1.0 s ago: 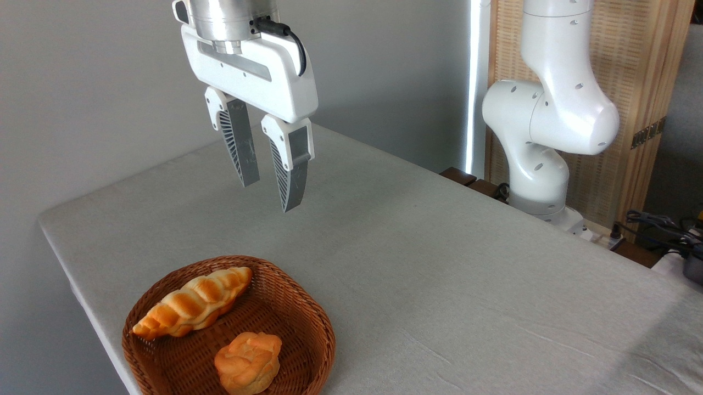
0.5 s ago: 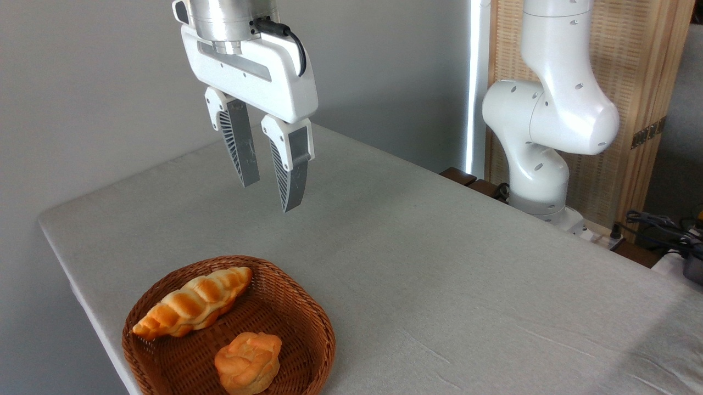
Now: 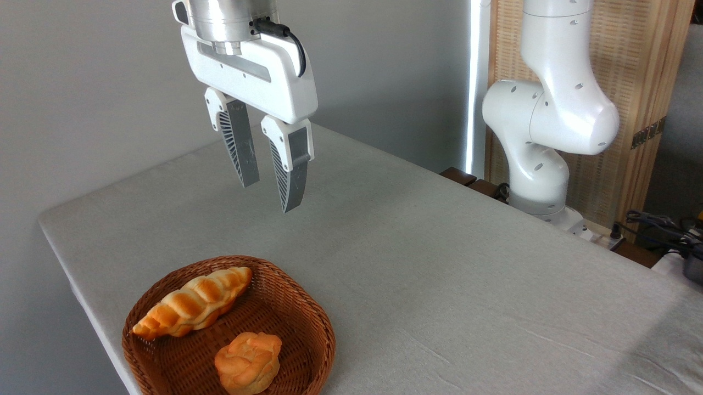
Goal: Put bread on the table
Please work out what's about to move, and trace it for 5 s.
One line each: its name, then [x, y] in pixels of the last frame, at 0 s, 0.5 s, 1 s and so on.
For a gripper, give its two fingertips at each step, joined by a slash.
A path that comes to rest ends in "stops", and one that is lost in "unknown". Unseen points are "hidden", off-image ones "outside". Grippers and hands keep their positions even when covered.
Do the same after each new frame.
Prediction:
long braided bread: [192, 302] [192, 302] [192, 302] [192, 302] [192, 303] [186, 299] [216, 265] [309, 229] [359, 233] [363, 239] [373, 246]
robot gripper: [246, 187]/[286, 212] [216, 222]/[246, 251] [193, 268]/[220, 302] [186, 290]/[210, 319] [187, 292]/[206, 314] [186, 290]/[196, 300] [218, 257]/[228, 266] [307, 222]/[316, 230] [356, 229]/[363, 235] [350, 228]/[362, 238] [332, 218]/[355, 237]

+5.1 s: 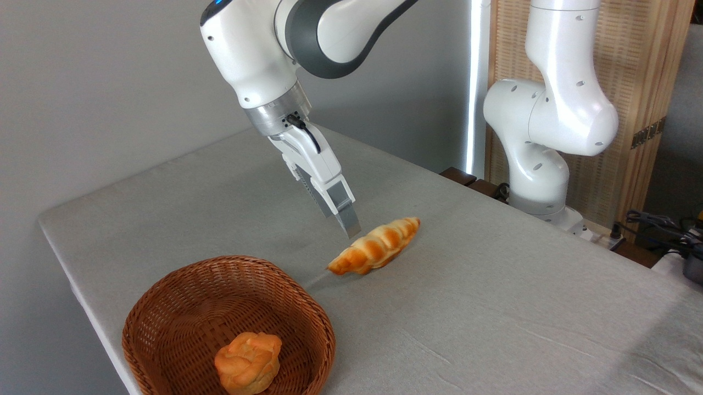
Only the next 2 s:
long braided bread: [375, 247] [389, 262] [395, 268] stops
robot gripper: [328, 216]/[354, 237] [279, 197]/[309, 221] [259, 181]/[294, 206] [255, 177]/[295, 199] [249, 180]/[290, 203]

